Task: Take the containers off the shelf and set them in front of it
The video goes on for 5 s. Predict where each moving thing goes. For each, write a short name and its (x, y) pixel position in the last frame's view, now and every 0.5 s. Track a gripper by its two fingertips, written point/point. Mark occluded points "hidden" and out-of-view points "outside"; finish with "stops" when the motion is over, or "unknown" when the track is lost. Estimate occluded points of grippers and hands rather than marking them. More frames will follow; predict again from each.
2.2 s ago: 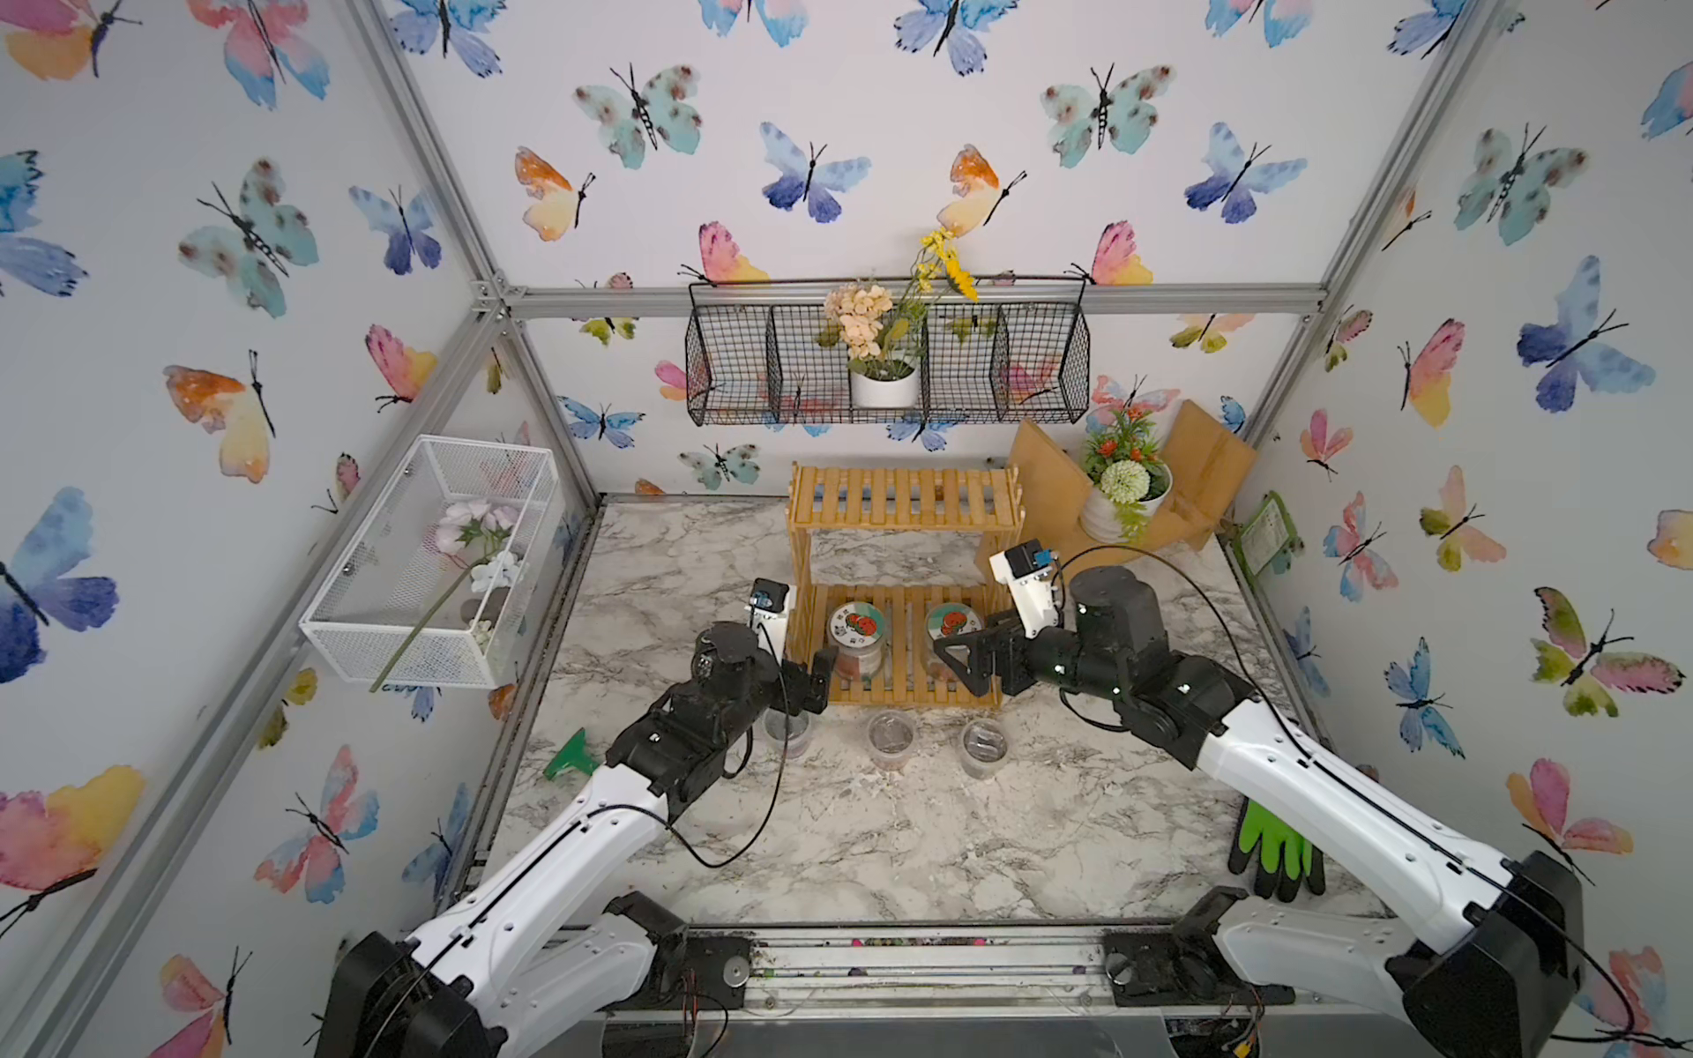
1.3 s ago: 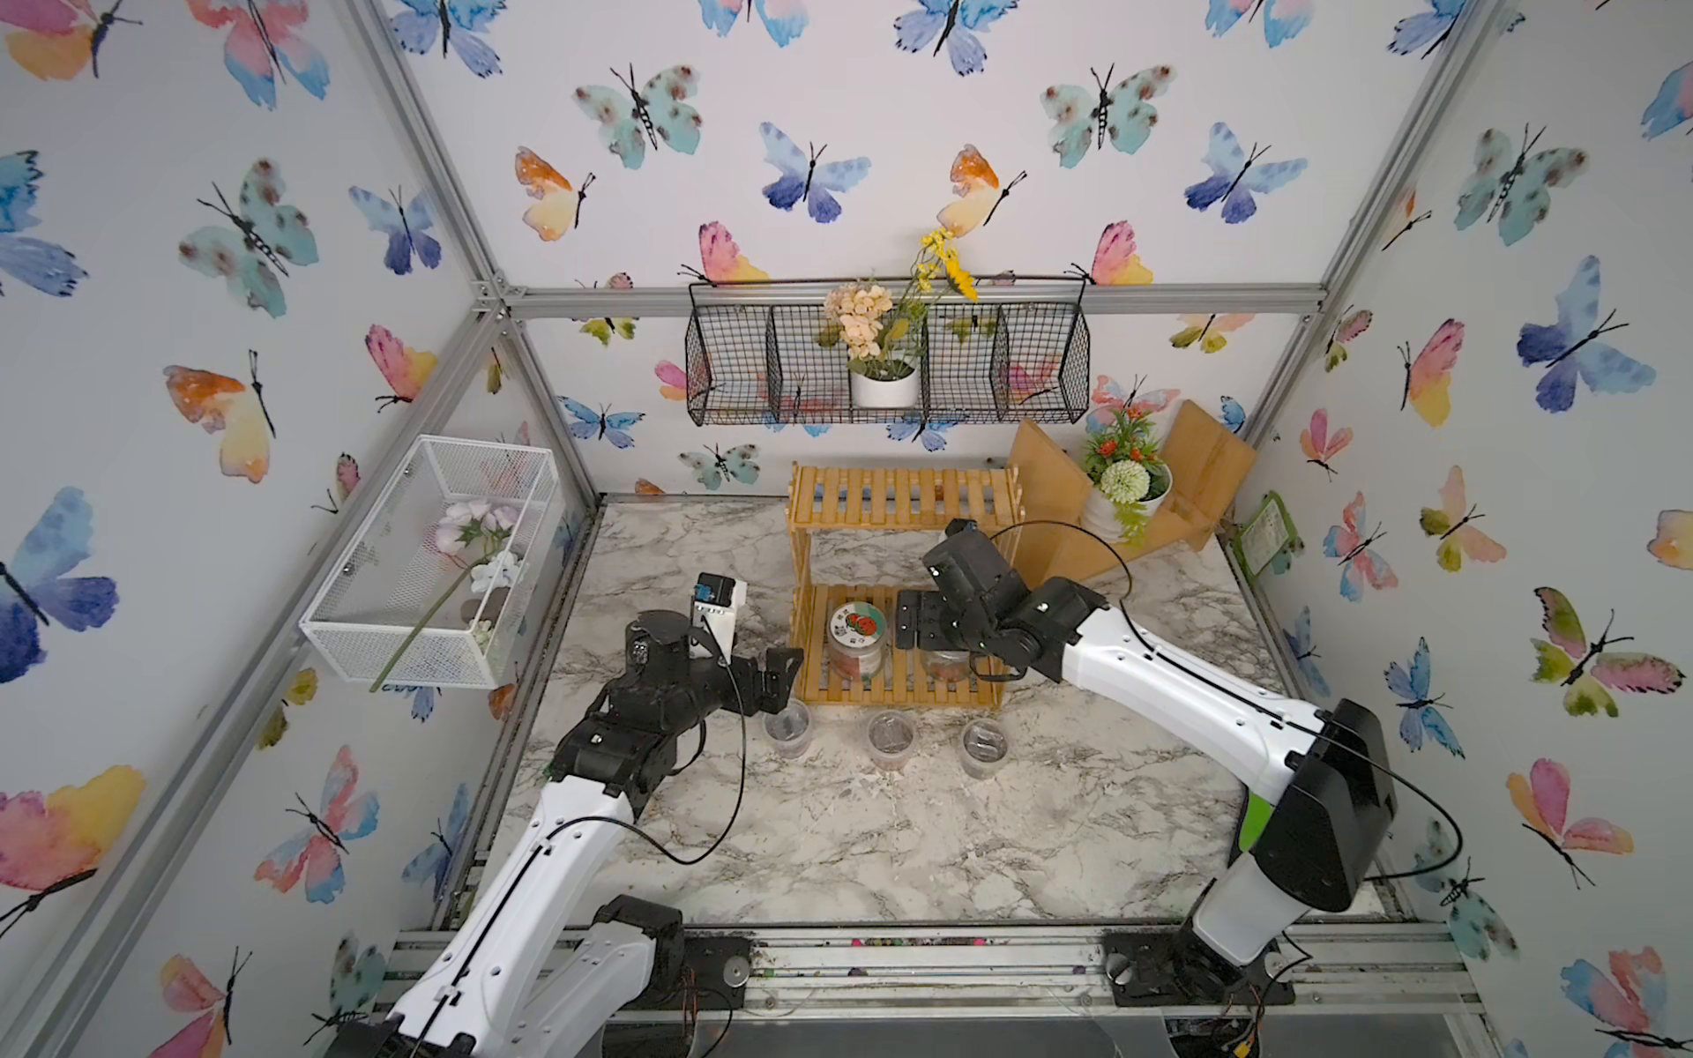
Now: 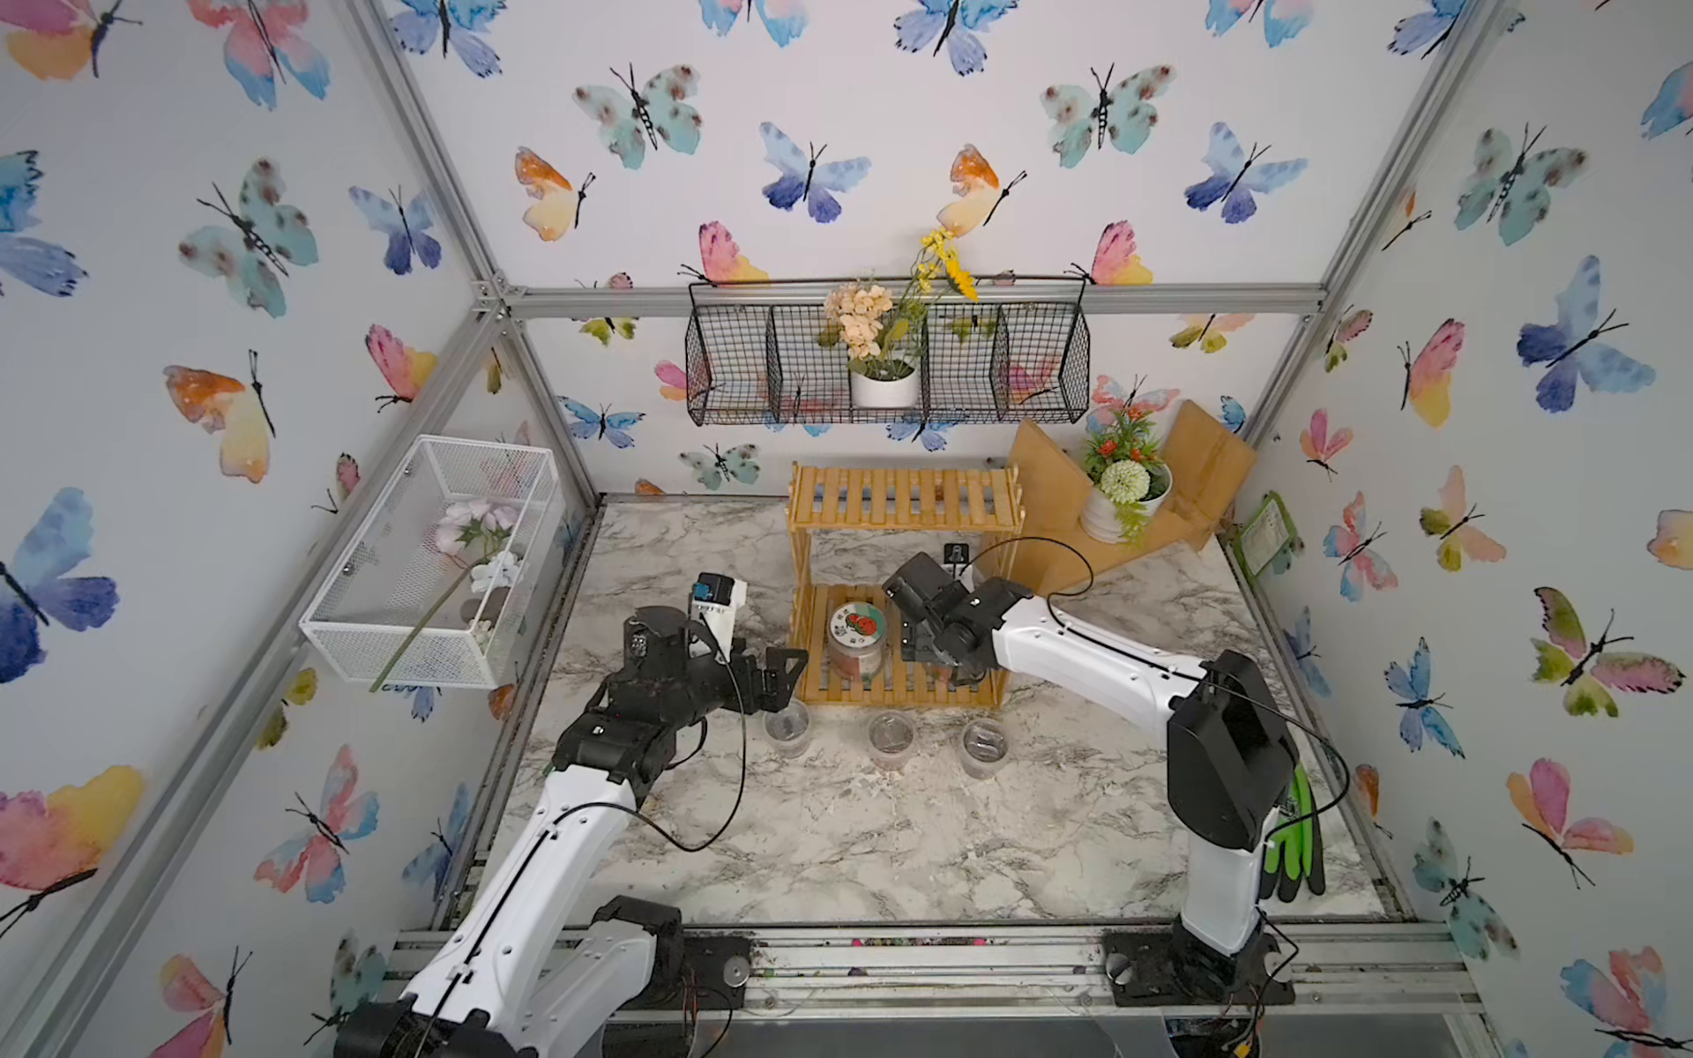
robot's right gripper: (921, 632)/(988, 634) (921, 633)/(987, 638) (918, 629)/(982, 635) (919, 632)/(979, 636) (921, 631)/(976, 632) (910, 637)/(968, 632) (891, 680)/(954, 669) (892, 776)/(958, 757) (947, 815)/(1014, 804) (958, 823)/(1023, 815) (955, 818)/(1026, 811)

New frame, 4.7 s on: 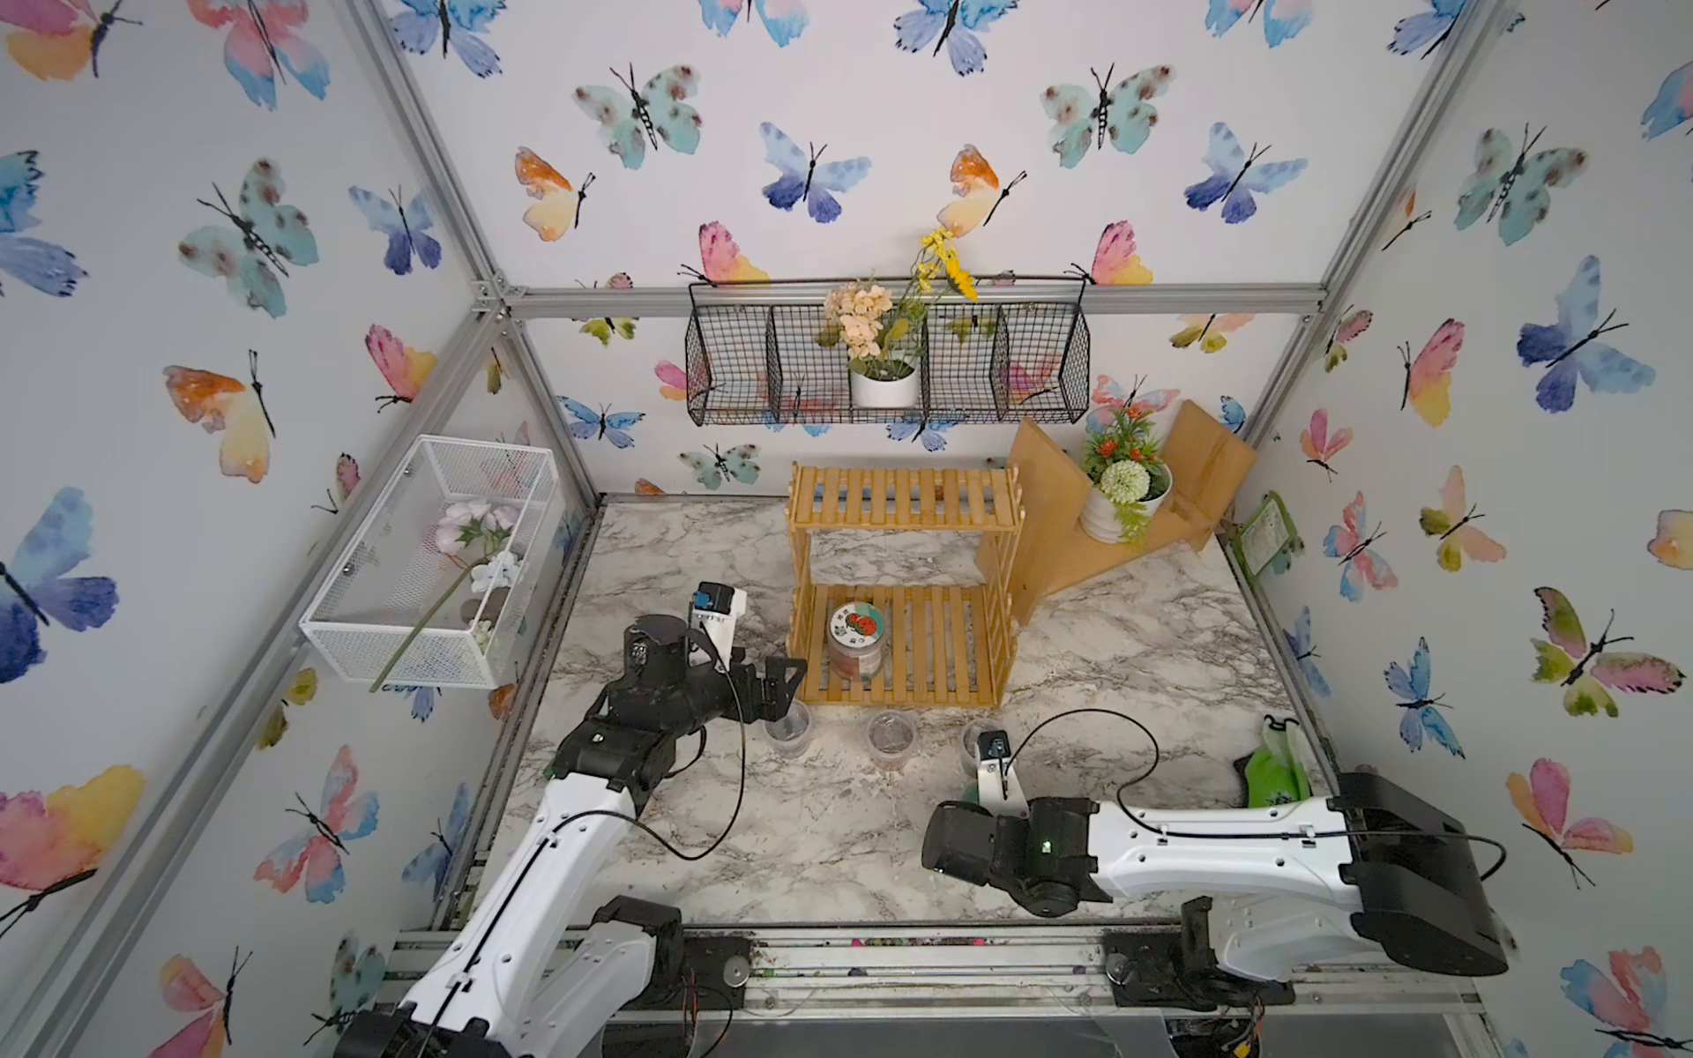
robot's left gripper: (745, 654)/(805, 665) (745, 654)/(805, 666) (760, 637)/(821, 655) (804, 605)/(870, 630) (838, 606)/(909, 617) (828, 614)/(897, 617) (823, 619)/(889, 619) (825, 633)/(890, 632) (829, 639)/(887, 638) (829, 630)/(887, 630) (837, 633)/(900, 639)
robot's right gripper: (956, 818)/(1021, 811) (954, 817)/(1028, 810) (948, 776)/(1025, 774) (994, 708)/(1067, 713) (1006, 681)/(1069, 690) (1006, 676)/(1065, 686) stops

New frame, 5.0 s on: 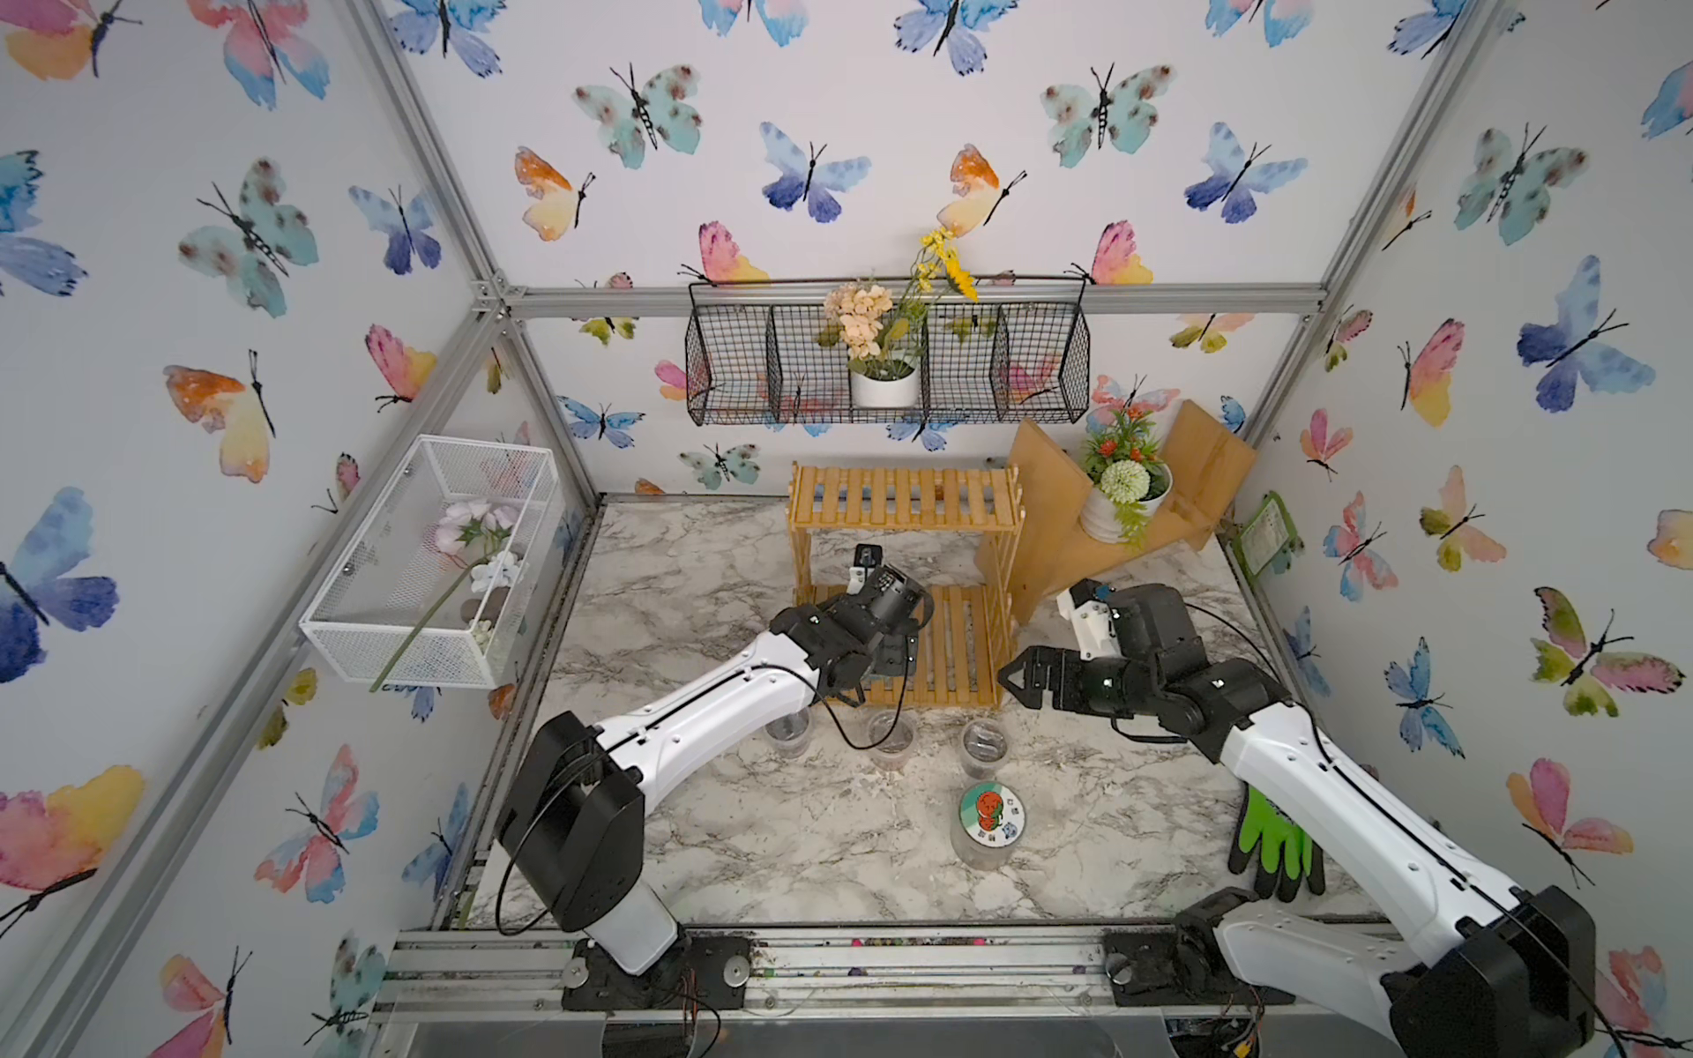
robot's left gripper: (837, 633)/(900, 639) (846, 697)/(913, 715) (851, 772)/(915, 802) (854, 788)/(916, 818) (862, 786)/(923, 815) (860, 785)/(928, 818) (865, 738)/(939, 773) (716, 642)/(797, 647) (659, 647)/(736, 646) (649, 665)/(720, 662) (651, 659)/(719, 653)
robot's right gripper: (1001, 676)/(1055, 685) (999, 682)/(1053, 690) (1003, 690)/(1055, 697) (1005, 688)/(1057, 697) (1004, 689)/(1057, 697) (1002, 691)/(1055, 699) (1006, 673)/(1061, 678) (1058, 625)/(1124, 630) (1104, 626)/(1179, 634) (1103, 642)/(1175, 646) (1116, 639)/(1188, 648)

